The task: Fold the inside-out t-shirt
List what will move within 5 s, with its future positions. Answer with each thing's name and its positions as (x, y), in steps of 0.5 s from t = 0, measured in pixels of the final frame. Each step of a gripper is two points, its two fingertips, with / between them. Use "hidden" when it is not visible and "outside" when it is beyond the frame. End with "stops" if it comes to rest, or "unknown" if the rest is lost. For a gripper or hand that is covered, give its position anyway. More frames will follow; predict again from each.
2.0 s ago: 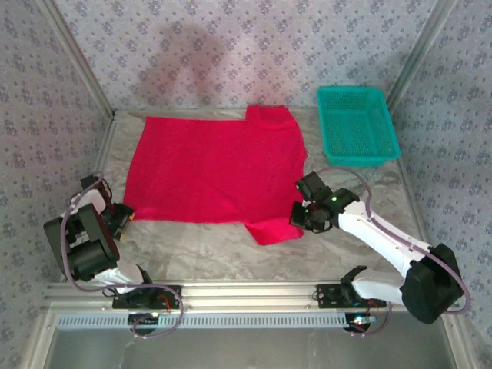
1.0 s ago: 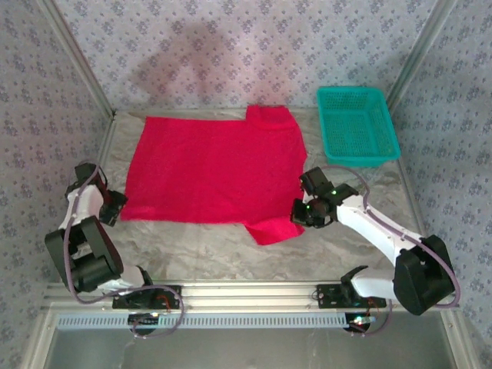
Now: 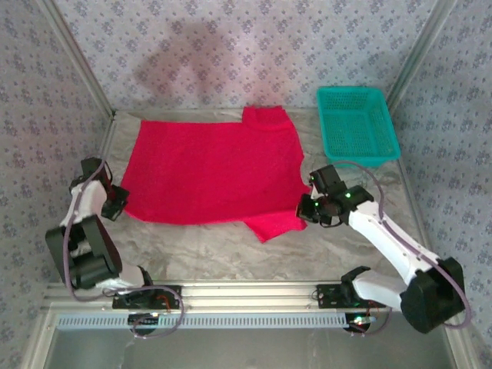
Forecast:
red t-shirt: (219, 174) (219, 176) (218, 171) (218, 165) (218, 164) (218, 163) (222, 173) (228, 189) stops
robot's left gripper: (121, 209)/(121, 209) (122, 211)/(123, 210) (123, 195)/(123, 194) (126, 183)/(127, 181) (119, 177)/(128, 167) (151, 190)/(158, 178) (141, 196)/(147, 183) (137, 199)/(146, 185) (140, 192)/(149, 179) stops
robot's right gripper: (299, 214)/(299, 214) (303, 223)/(304, 223) (294, 175)/(295, 176) (288, 153)/(288, 153) (281, 132)/(288, 138) (278, 167)/(287, 173) (284, 185)/(292, 191) (289, 201)/(301, 205) (269, 208)/(284, 211) (276, 210)/(279, 211) (267, 183)/(268, 183)

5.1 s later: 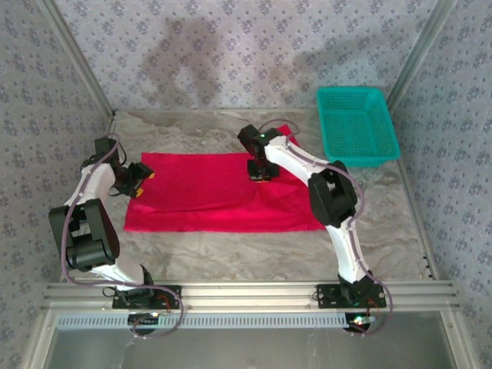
robot's left gripper: (143, 189)/(152, 177) (154, 188)/(164, 176) (156, 186)/(166, 175) (155, 187)/(165, 175) (156, 186)/(166, 175) (157, 188)/(167, 176) (157, 188)/(167, 176) (157, 188)/(167, 176) (157, 188)/(167, 176) (161, 189)/(170, 177) (153, 192)/(162, 180)
robot's right gripper: (261, 180)/(264, 180) (273, 195)/(287, 195) (275, 188)/(288, 191) (266, 167)/(279, 170) (255, 167)/(265, 168) (257, 179)/(267, 178) (263, 181)/(264, 181) (258, 173)/(259, 173) (243, 170)/(255, 169) (265, 174)/(278, 175) (273, 175)/(285, 179)

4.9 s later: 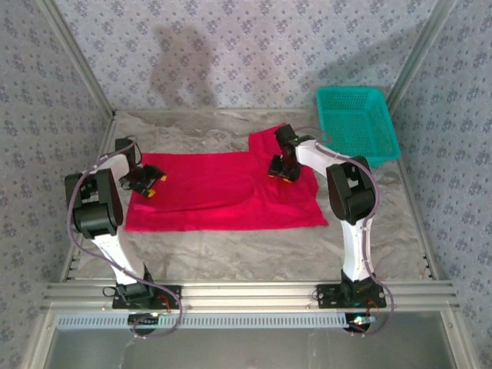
red t-shirt: (228, 188) (228, 188) (228, 189) (226, 200) (225, 205) (225, 204) (225, 202) (223, 197) (222, 197) (220, 202) (219, 207)
robot's left gripper: (155, 192)/(163, 180) (157, 182)/(167, 170) (162, 191)/(171, 179) (152, 192)/(163, 179) (130, 171)/(140, 159) (132, 172)/(141, 162) (142, 169)/(143, 168) (138, 153)/(138, 153) (138, 161)/(138, 161) (127, 173)/(127, 173) (124, 189)/(124, 189)
robot's right gripper: (273, 175)/(285, 179) (267, 173)/(280, 176) (266, 187)/(279, 189) (263, 184)/(279, 186) (276, 143)/(291, 145) (275, 139)/(284, 141) (277, 140)/(278, 140) (279, 134)/(280, 134) (282, 125)/(282, 125) (296, 156)/(296, 156) (305, 182)/(306, 183)

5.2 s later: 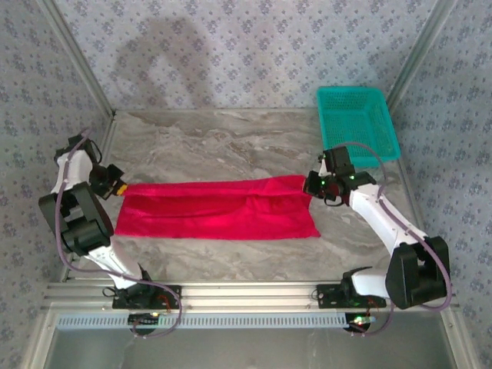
red t-shirt: (218, 209) (218, 211) (218, 211) (218, 211) (218, 211) (218, 212) (220, 211) (224, 206) (227, 203) stops
robot's left gripper: (123, 190)/(123, 190) (129, 215)/(132, 208) (138, 184)/(142, 177) (143, 192)/(147, 185) (144, 191)/(148, 184) (145, 191)/(149, 184) (146, 185)/(150, 178) (155, 183)/(158, 176) (145, 186)/(149, 178) (128, 198)/(135, 188) (137, 197)/(139, 193)
robot's right gripper: (306, 187)/(307, 187) (302, 210)/(313, 215) (266, 186)/(280, 186) (255, 191)/(268, 189) (267, 192)/(270, 192) (263, 198)/(264, 198) (254, 235)/(261, 232) (267, 196)/(279, 197) (279, 182)/(291, 184) (264, 182)/(276, 182) (269, 180)/(281, 181)

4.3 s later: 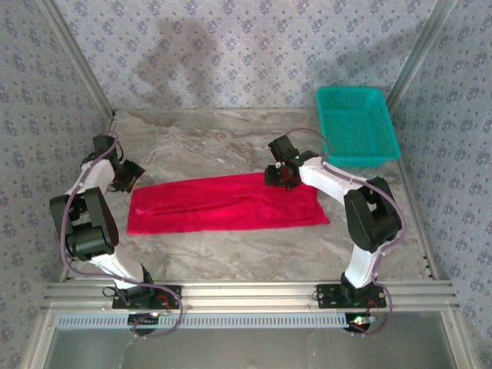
robot's left gripper: (135, 184)/(141, 175) (133, 199)/(139, 190) (137, 191)/(137, 191) (133, 190)/(138, 182) (135, 194)/(140, 187) (137, 189)/(137, 189) (137, 183)/(138, 181) (136, 186)/(140, 180) (137, 187)/(140, 183) (136, 173)/(136, 173) (140, 164)/(140, 164)
robot's right gripper: (270, 180)/(282, 181) (266, 182)/(278, 182) (266, 185)/(277, 186) stops

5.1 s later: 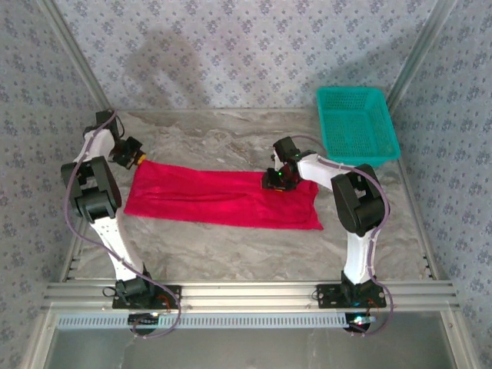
red t-shirt: (223, 196) (222, 197) (221, 197) (222, 199) (223, 200) (226, 198) (229, 197) (229, 196) (208, 198) (202, 199) (202, 199)
robot's left gripper: (142, 160)/(143, 159) (140, 166)/(148, 157) (167, 184)/(174, 174) (138, 193)/(145, 182) (144, 179)/(154, 169) (149, 193)/(158, 182) (155, 193)/(164, 182) (153, 177)/(160, 165) (146, 179)/(152, 167) (142, 184)/(148, 171) (163, 175)/(170, 163)
robot's right gripper: (265, 187)/(275, 188) (265, 186)/(275, 188) (258, 195)/(269, 197) (266, 196)/(276, 199) (291, 191)/(316, 194) (295, 194)/(306, 196) (310, 189)/(311, 189) (286, 167)/(287, 167) (226, 175)/(228, 174) (187, 184)/(200, 181) (234, 180)/(238, 180)

